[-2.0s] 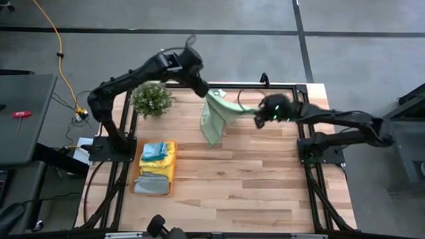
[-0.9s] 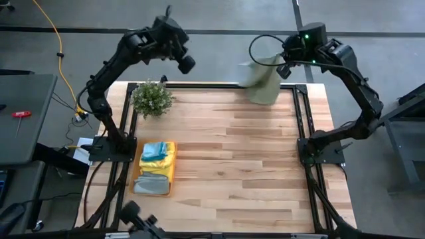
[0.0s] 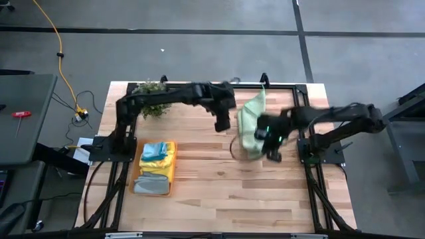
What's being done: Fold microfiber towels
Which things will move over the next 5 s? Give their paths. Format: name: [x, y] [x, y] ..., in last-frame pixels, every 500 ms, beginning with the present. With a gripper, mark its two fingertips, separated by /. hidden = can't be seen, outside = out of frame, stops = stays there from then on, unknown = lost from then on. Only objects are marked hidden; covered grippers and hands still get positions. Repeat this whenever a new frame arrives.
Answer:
light green microfiber towel: [252, 125] [256, 132] [257, 134] [256, 134] [254, 132] [254, 134] [254, 135] [254, 135] [254, 135] [254, 135] [253, 127]
robot's left gripper: [228, 114]/[229, 119] [249, 130]/[248, 137] [252, 119]/[253, 122] [243, 130]/[243, 130] [239, 127]/[239, 127] [233, 102]/[233, 102] [237, 93]/[237, 93] [243, 117]/[243, 117] [248, 147]/[248, 147] [240, 139]/[240, 139] [242, 128]/[242, 128]
robot's right gripper: [263, 149]/[263, 149] [273, 177]/[273, 177] [268, 172]/[268, 172] [264, 167]/[264, 167] [247, 155]/[247, 155] [261, 148]/[261, 141] [268, 127]/[273, 121] [269, 129]/[274, 126] [271, 132]/[275, 129] [266, 131]/[267, 131] [254, 93]/[254, 93]

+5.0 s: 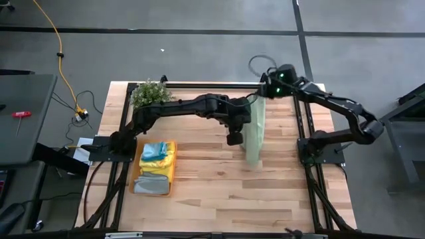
light green microfiber towel: [253, 127] [252, 124] [251, 123] [251, 123] [251, 122] [251, 122] [251, 121] [251, 121] [247, 113] [241, 98] [237, 80]
robot's left gripper: [242, 128]/[242, 128] [248, 143]/[248, 143] [256, 155]/[256, 161] [252, 151]/[252, 157] [249, 150]/[249, 152] [250, 148]/[250, 149] [248, 148]/[248, 152] [245, 149]/[245, 154] [247, 149]/[247, 149] [235, 98]/[235, 98] [202, 37]/[202, 37]
robot's right gripper: [254, 96]/[254, 96] [257, 96]/[257, 96] [258, 96]/[258, 96] [258, 96]/[258, 96] [258, 96]/[258, 96] [258, 96]/[258, 96] [258, 96]/[258, 96] [258, 96]/[258, 96] [258, 96]/[258, 96] [259, 81]/[259, 81] [276, 49]/[276, 49]

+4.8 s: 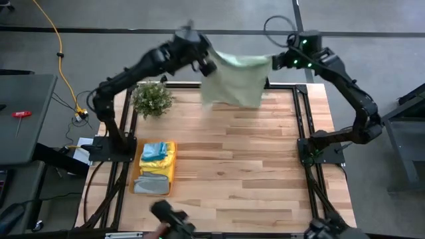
light green microfiber towel: [234, 78] [242, 82] [235, 115] [231, 125] [232, 119] [230, 118] stops
robot's left gripper: [212, 50]/[212, 50] [205, 61]/[205, 61] [212, 134]/[212, 134] [200, 151]/[200, 151] [200, 119]/[200, 119] [200, 110]/[200, 110] [198, 105]/[198, 105] [198, 101]/[198, 101] [199, 97]/[201, 99] [204, 92]/[209, 96] [208, 94]/[212, 98]
robot's right gripper: [270, 61]/[270, 61] [276, 64]/[276, 64] [272, 120]/[272, 120] [268, 149]/[268, 149] [268, 122]/[268, 122] [260, 112]/[260, 112] [259, 107]/[259, 107] [259, 102]/[264, 103] [258, 102]/[265, 103] [254, 96]/[262, 96] [252, 96]/[256, 97]

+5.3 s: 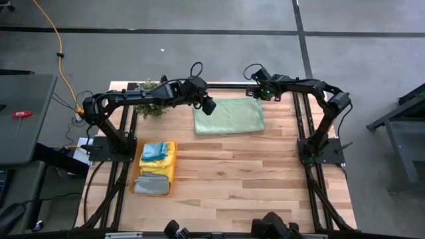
light green microfiber towel: [228, 116] [228, 116] [228, 116] [228, 116] [229, 116] [231, 115] [233, 114] [236, 114] stops
robot's left gripper: [208, 94]/[212, 98] [208, 94]/[212, 98] [208, 94]/[212, 98] [208, 94]/[212, 98] [208, 94]/[212, 99] [208, 94]/[212, 99] [208, 94]/[212, 99] [208, 94]/[212, 99] [209, 95]/[213, 100] [208, 95]/[213, 100] [210, 114]/[210, 120]
robot's right gripper: [255, 97]/[259, 98] [254, 97]/[258, 98] [254, 98]/[258, 99] [255, 99]/[256, 100] [256, 97]/[256, 97] [261, 97]/[261, 97] [260, 97]/[260, 97] [267, 101]/[267, 101] [270, 101]/[270, 101] [269, 99]/[273, 100] [258, 105]/[264, 101]

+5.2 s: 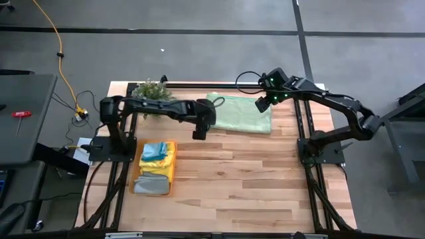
light green microfiber towel: [237, 114] [237, 114] [237, 114] [237, 114] [236, 120] [233, 129] stops
robot's left gripper: [209, 118]/[208, 125] [207, 125]/[206, 131] [205, 128]/[204, 134] [205, 129]/[204, 134] [205, 134]/[205, 135] [195, 151]/[195, 151] [197, 130]/[197, 130] [199, 123]/[199, 123] [193, 114]/[195, 118] [204, 120]/[204, 128] [205, 124]/[206, 131]
robot's right gripper: [256, 104]/[263, 100] [257, 110]/[262, 105] [263, 138]/[264, 131] [265, 138]/[265, 130] [267, 134]/[267, 134] [263, 148]/[263, 148] [263, 128]/[263, 128] [262, 125]/[262, 125] [258, 117]/[264, 113] [263, 127]/[271, 124] [257, 130]/[265, 131]

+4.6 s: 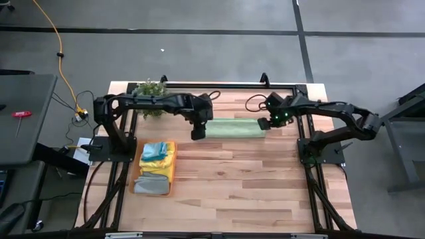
light green microfiber towel: [230, 128] [230, 128] [238, 129] [245, 129] [243, 128] [241, 127] [238, 127] [234, 128] stops
robot's left gripper: [205, 122]/[205, 129] [205, 124]/[206, 131] [204, 119]/[206, 126] [204, 113]/[206, 120] [204, 123]/[206, 130] [209, 133]/[209, 133] [212, 132]/[212, 132] [212, 132]/[212, 132] [212, 132]/[212, 132] [213, 130]/[213, 130] [217, 123]/[217, 123]
robot's right gripper: [263, 129]/[272, 127] [257, 130]/[265, 131] [262, 129]/[262, 129] [277, 125]/[277, 125] [267, 117]/[267, 117] [265, 117]/[265, 117] [248, 122]/[248, 122] [229, 122]/[229, 122] [221, 128]/[222, 128] [221, 125]/[226, 126] [238, 120]/[242, 117]

